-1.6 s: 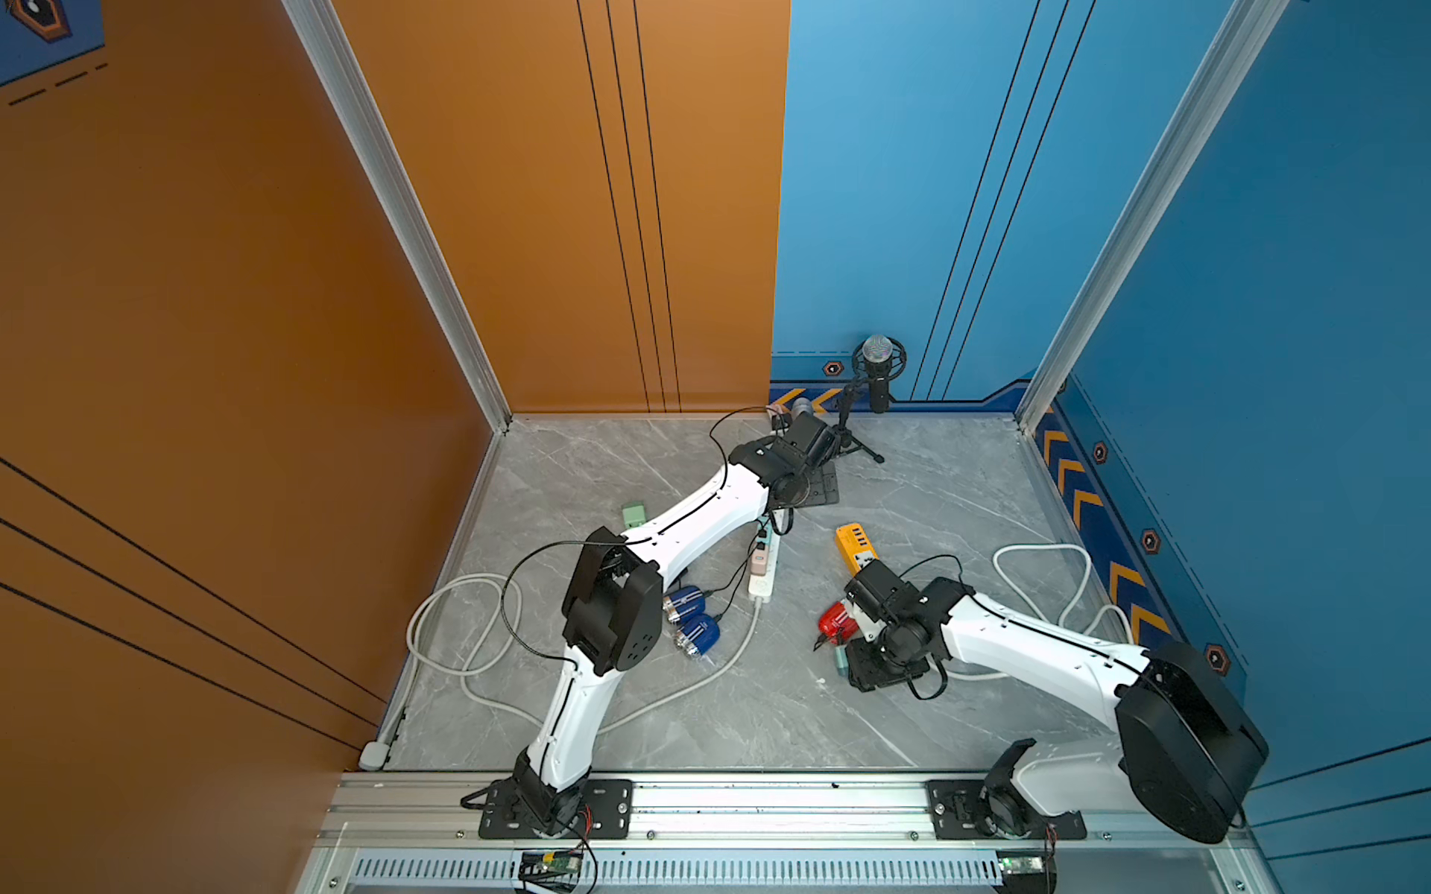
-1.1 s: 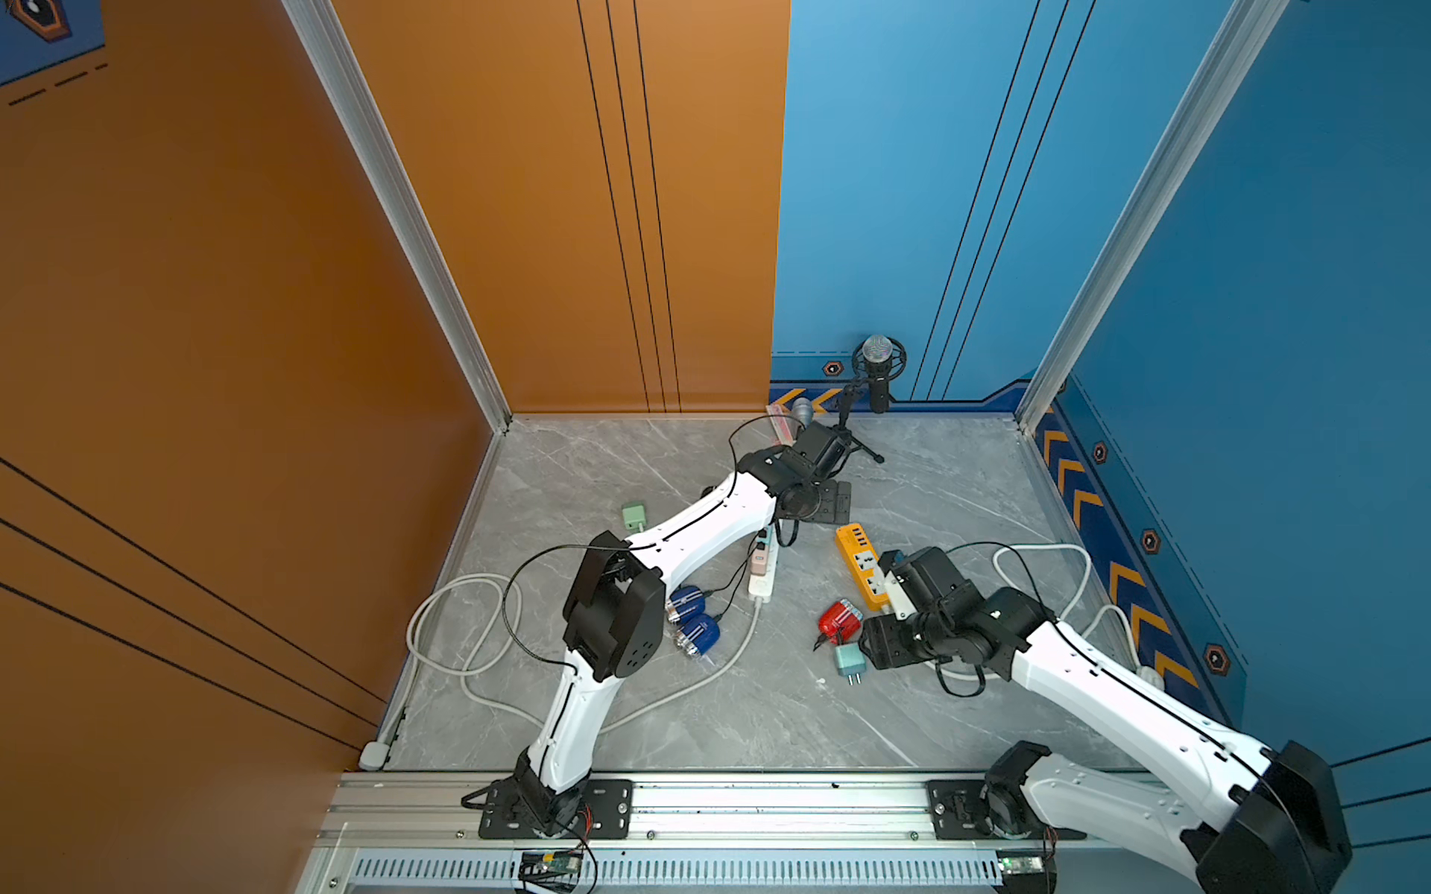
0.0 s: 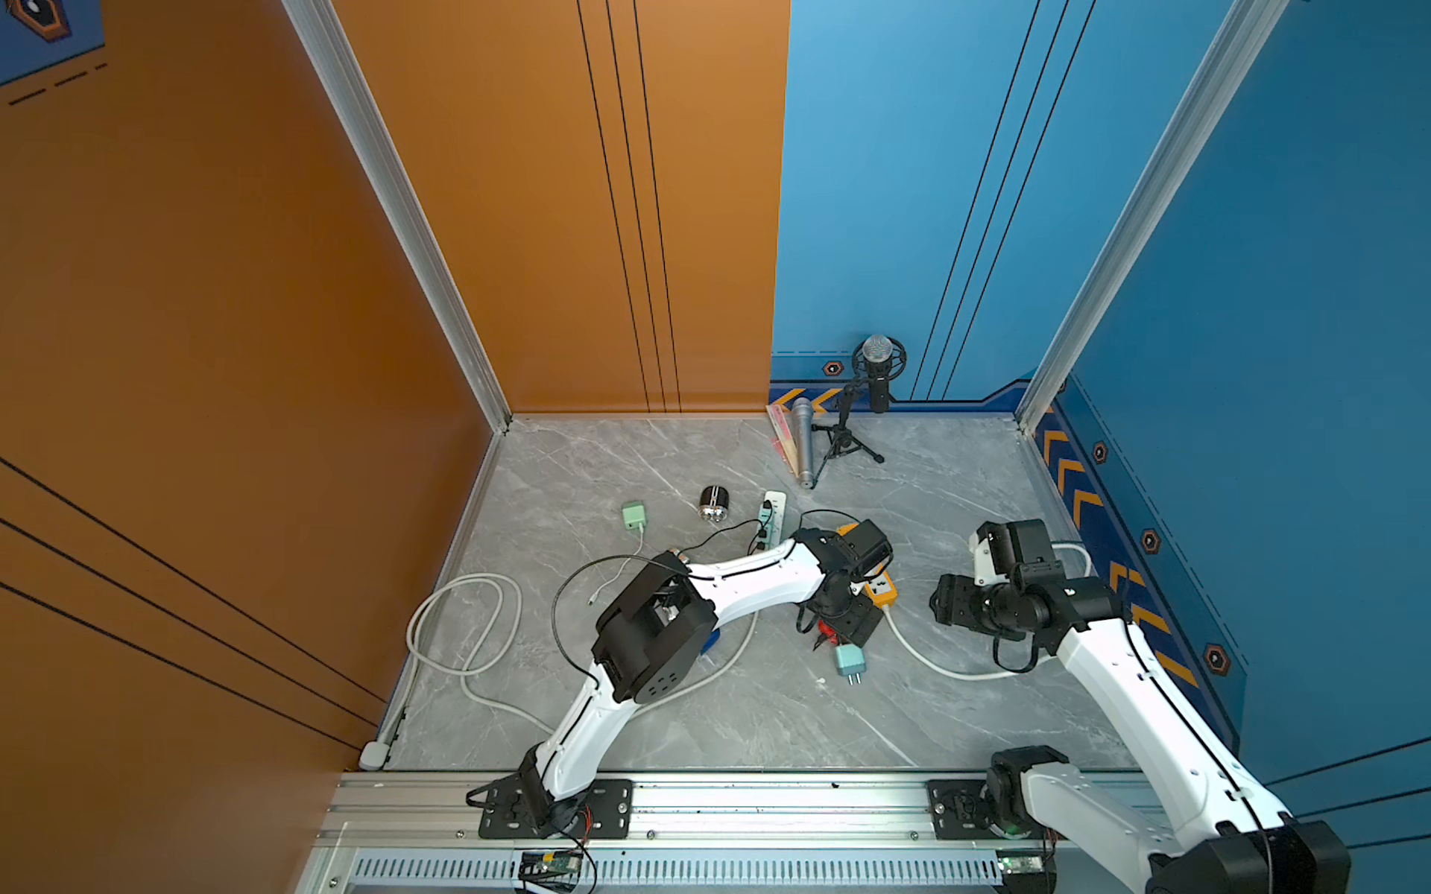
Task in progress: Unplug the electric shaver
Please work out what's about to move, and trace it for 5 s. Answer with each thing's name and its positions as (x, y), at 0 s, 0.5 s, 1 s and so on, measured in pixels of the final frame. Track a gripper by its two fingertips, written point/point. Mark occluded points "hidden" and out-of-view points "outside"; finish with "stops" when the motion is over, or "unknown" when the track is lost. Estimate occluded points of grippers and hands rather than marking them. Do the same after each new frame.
red electric shaver: (834, 624) (834, 622) (836, 611) (842, 591) (848, 583) (851, 577) (853, 573) (855, 573) (847, 560) (842, 546) (828, 544)
robot's left gripper: (822, 607)/(866, 636) (826, 607)/(857, 629) (821, 597)/(851, 612) (831, 575)/(865, 583) (834, 567)/(869, 567) (833, 565)/(868, 562) (839, 562)/(873, 559) (840, 561)/(873, 556) (823, 543)/(856, 534) stops
robot's right gripper: (932, 603)/(974, 613) (930, 604)/(971, 615) (897, 623)/(931, 633) (872, 609)/(895, 620) (847, 602)/(862, 609) (841, 592)/(853, 599) (838, 589)/(843, 593) (841, 591)/(843, 592) (861, 614)/(863, 615) (860, 629)/(863, 630) (855, 621)/(877, 627)

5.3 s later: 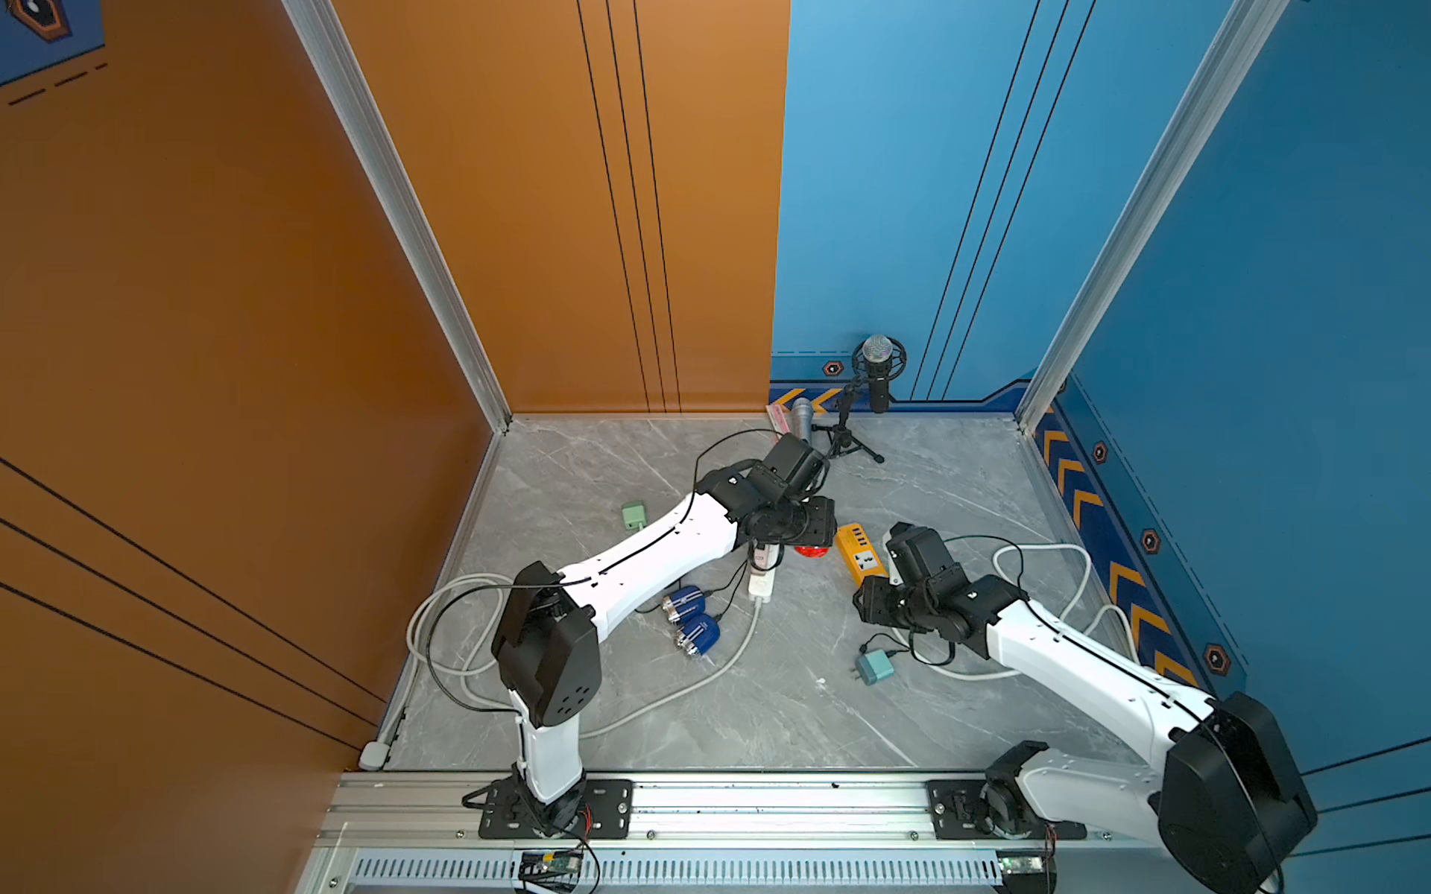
red electric shaver: (814, 545) (761, 530) (707, 514) (677, 507) (686, 507) (698, 502) stops
black and silver shaver: hidden hidden hidden (714, 501) (721, 501) (736, 501) stops
robot's left gripper: (799, 526)/(833, 527) (692, 485)/(725, 482) (668, 505)/(697, 506) (669, 498)/(697, 501) (677, 499)/(705, 501) (690, 497)/(720, 498) (680, 491)/(726, 494) (654, 439)/(707, 440) (624, 484)/(680, 486) (613, 493)/(669, 491) (598, 502)/(655, 497)
robot's right gripper: (855, 600)/(882, 604) (869, 592)/(899, 596) (895, 590)/(929, 597) (899, 597)/(933, 605) (903, 599)/(938, 608) (907, 605)/(942, 614) (908, 620)/(947, 629) (880, 650)/(925, 662) (861, 652)/(905, 673) (858, 653)/(892, 684) (862, 653)/(886, 677)

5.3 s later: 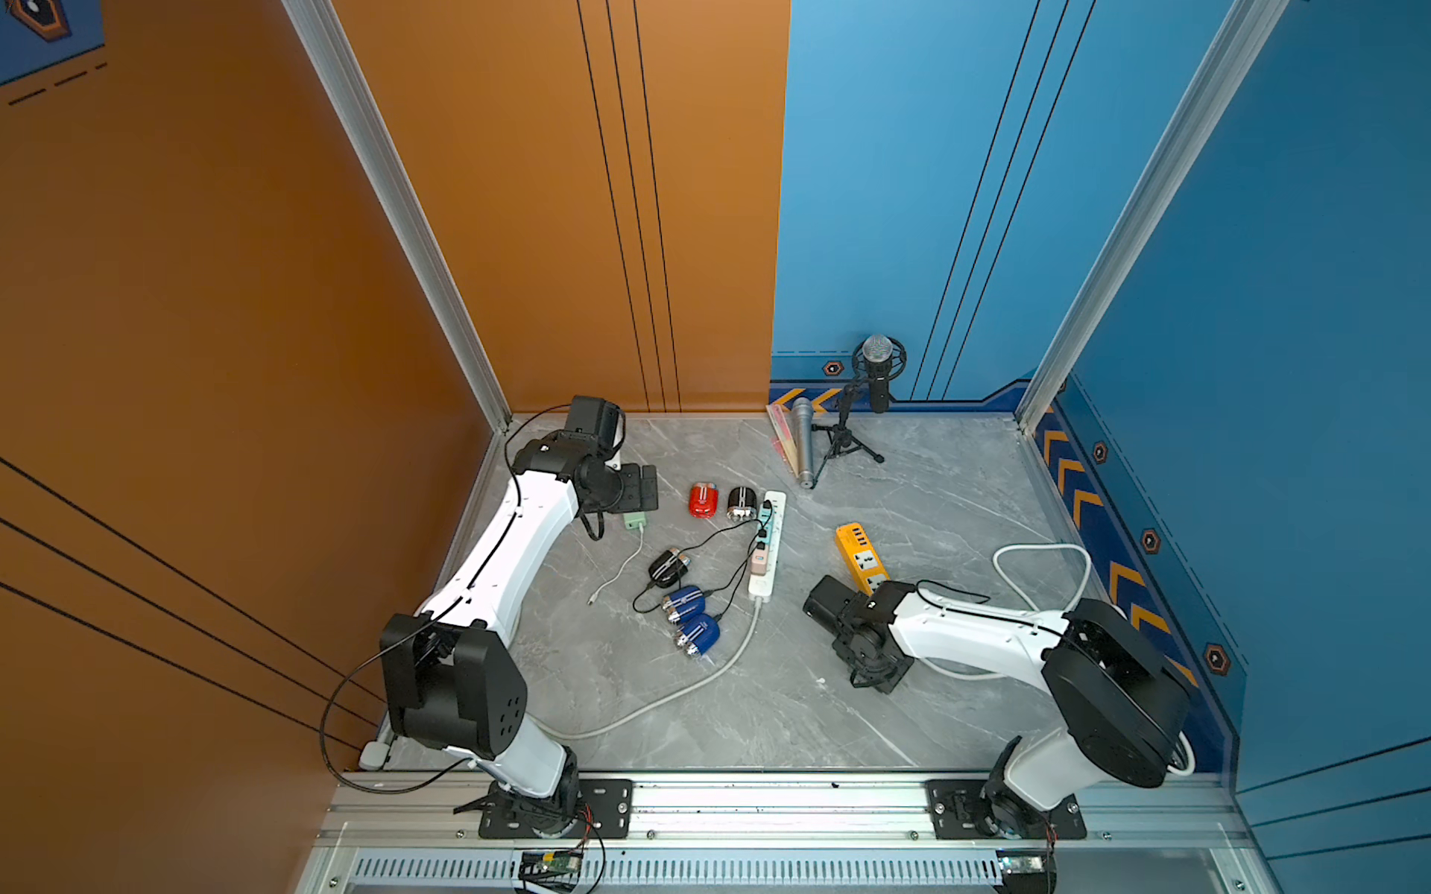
robot's left gripper: (595, 501)/(652, 496) (572, 504)/(628, 488) (527, 511)/(577, 478) (523, 527)/(573, 491) (517, 538)/(568, 501) (516, 550)/(566, 512) (516, 564)/(565, 523) (525, 562)/(578, 525) (600, 535)/(658, 520) (644, 522)/(698, 514) (623, 533)/(679, 523)
robot's right gripper: (860, 657)/(879, 674) (816, 560)/(842, 570) (688, 478)/(713, 476) (629, 518)/(651, 510) (598, 553)/(618, 544) (600, 552)/(620, 544) (599, 539)/(630, 529) (600, 491)/(635, 481) (754, 455)/(798, 448) (805, 587)/(848, 580) (760, 598)/(801, 593)

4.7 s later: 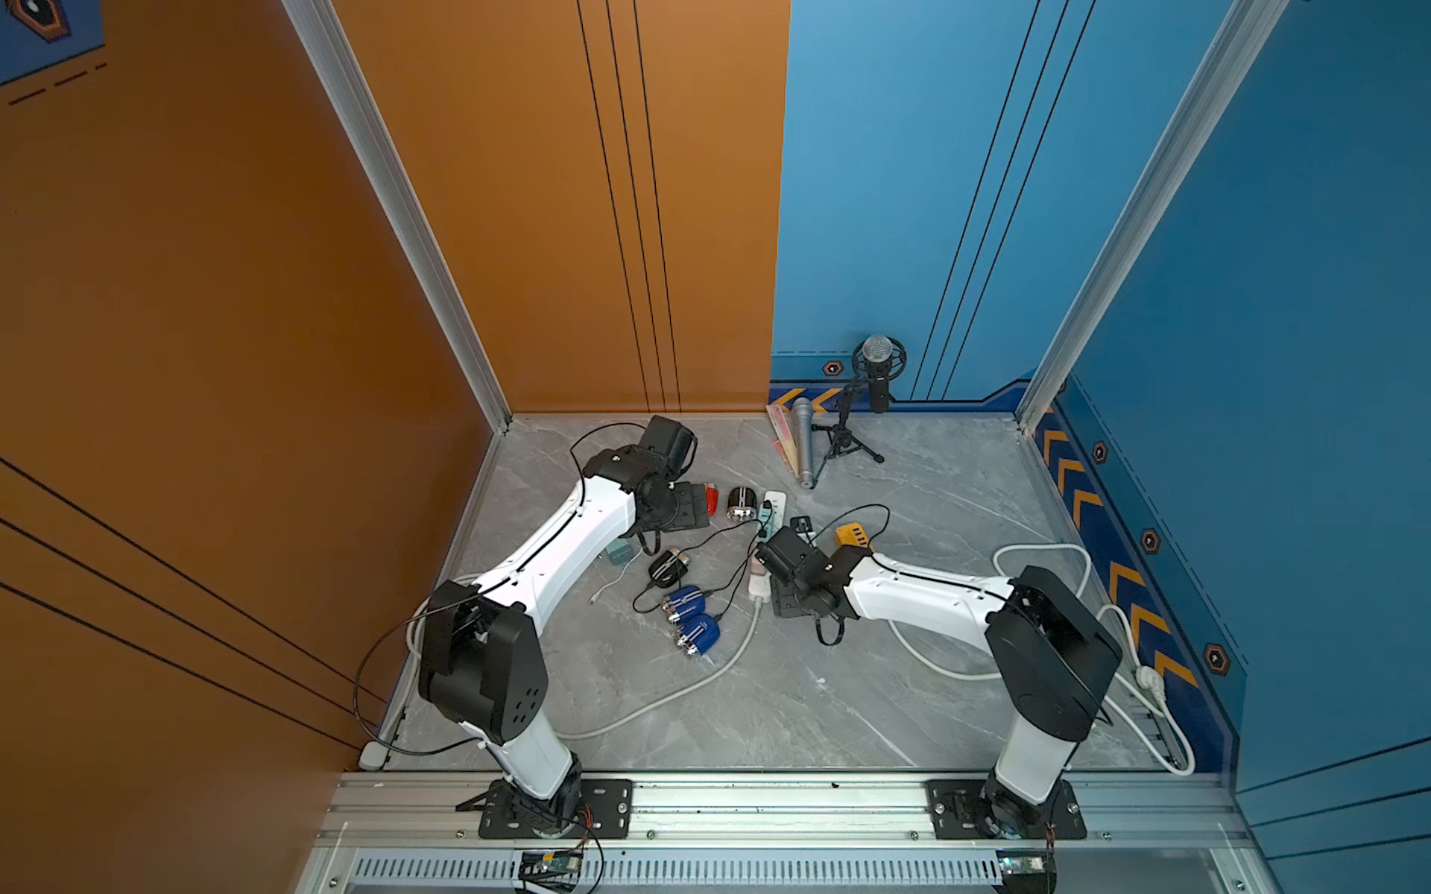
white power strip: (767, 548) (765, 548) (762, 548) (778, 558) (793, 568) (805, 578) (808, 583) (809, 590) stops
blue electric shaver: (684, 603) (684, 603) (684, 603) (697, 601) (710, 599) (721, 597) (728, 599) stops
pink charger plug: (760, 563) hidden hidden hidden hidden hidden hidden (821, 615) stops
robot's left gripper: (643, 523)/(697, 515) (612, 538)/(669, 526) (610, 540)/(666, 528) (610, 538)/(667, 526) (647, 508)/(702, 501) (707, 518)/(760, 515) (744, 533)/(795, 524) (758, 540)/(803, 522) (771, 552)/(807, 534) stops
robot's right gripper: (783, 595)/(824, 589) (749, 593)/(790, 591) (740, 581)/(783, 584) (766, 584)/(790, 584) (795, 605)/(818, 603) (812, 634)/(834, 629) (819, 643)/(840, 636) (823, 637)/(851, 626) (846, 635)/(878, 623) (856, 643)/(890, 631) (847, 647)/(879, 633)

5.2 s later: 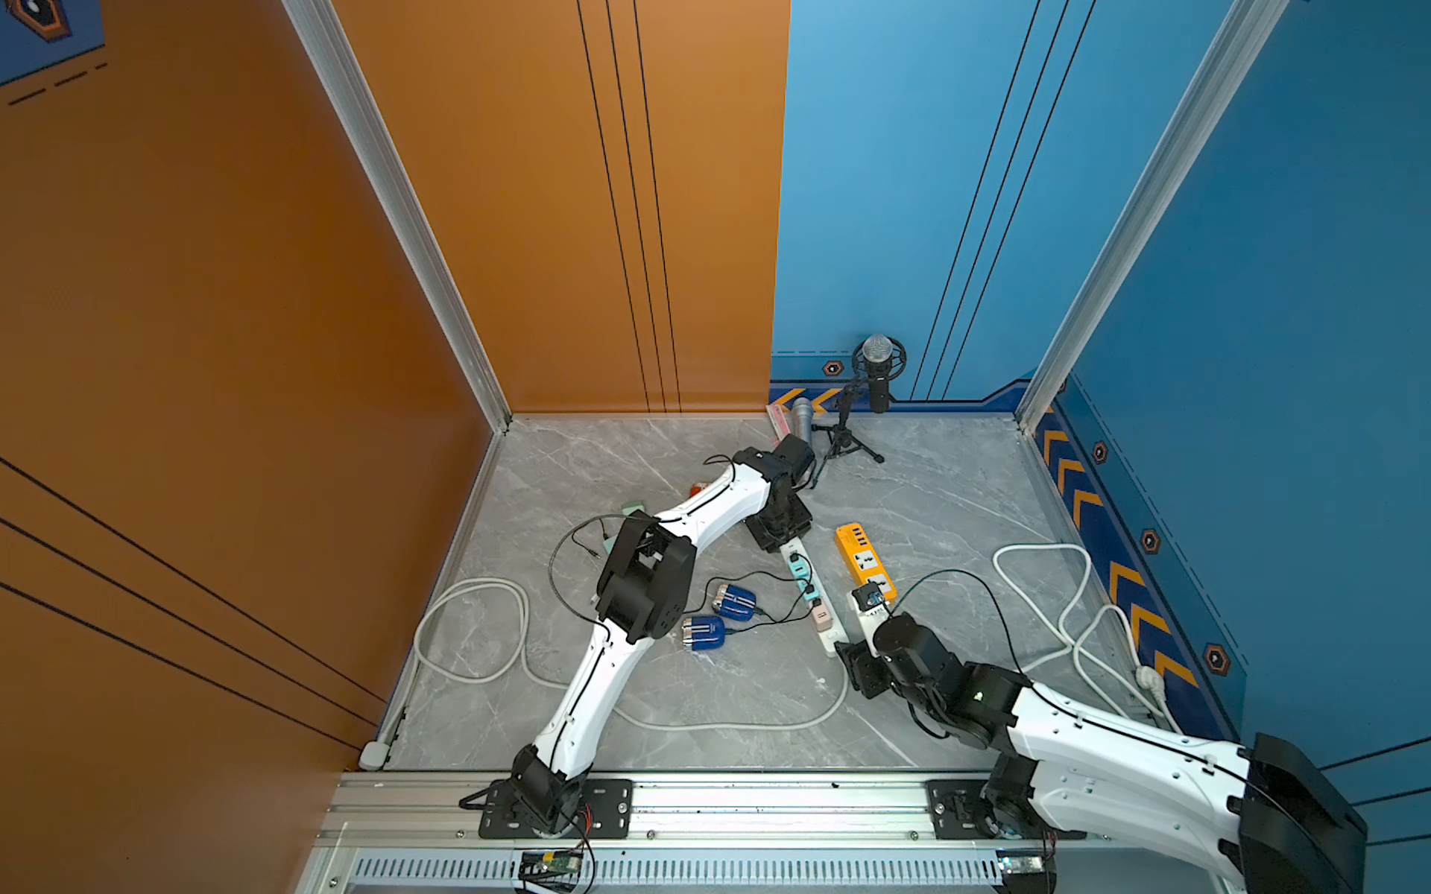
blue electric shaver: (733, 601) (733, 601) (742, 605) (750, 609) (754, 610) (754, 610) (756, 611) stops
robot's right gripper: (836, 647)/(867, 630) (817, 636)/(843, 621) (820, 622)/(834, 614) (828, 619)/(842, 612) (829, 622)/(843, 615) (831, 620)/(845, 612) (834, 621)/(848, 615) (833, 628)/(847, 620) stops

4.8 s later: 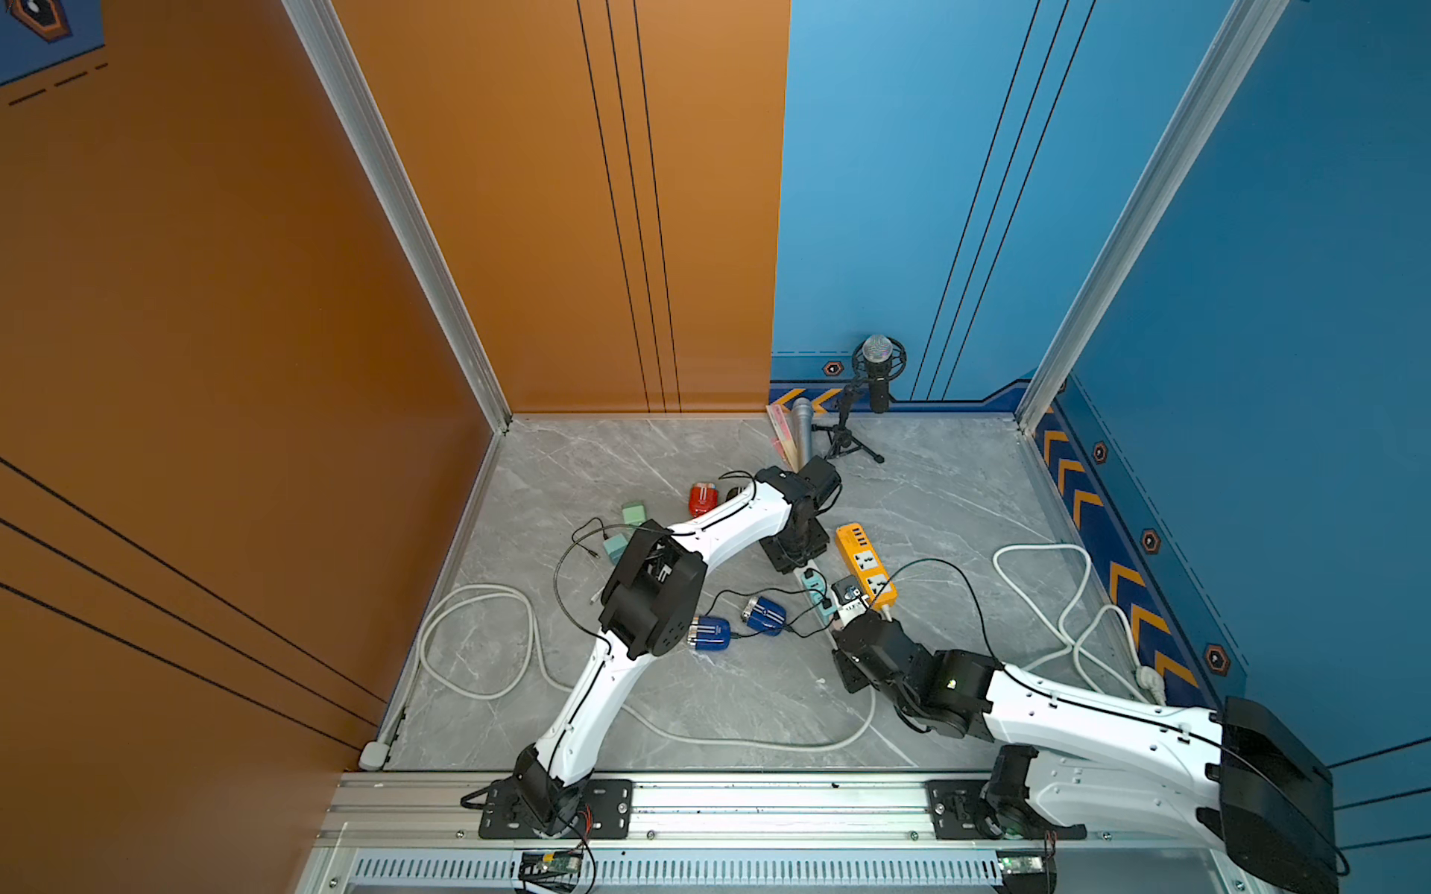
blue electric shaver: (765, 615) (766, 615) (767, 615) (769, 616) (769, 618) (769, 620) (771, 627) (783, 653) stops
robot's left gripper: (791, 569)/(810, 558) (792, 570)/(811, 560) (791, 568)/(810, 558) (793, 571)/(813, 560) (790, 570)/(810, 561) (790, 569)/(809, 560) (790, 567)/(810, 559) (787, 560)/(818, 552) (775, 540)/(821, 534) (764, 514)/(817, 511) (742, 520)/(795, 517)
robot's right gripper: (834, 635)/(848, 628) (834, 634)/(849, 627) (834, 633)/(848, 628) (839, 632)/(854, 626) (833, 637)/(847, 632) (829, 627)/(843, 619) (833, 664)/(846, 654) (819, 707)/(830, 693) (820, 711)/(832, 699) (823, 714)/(847, 693) (838, 709)/(863, 691)

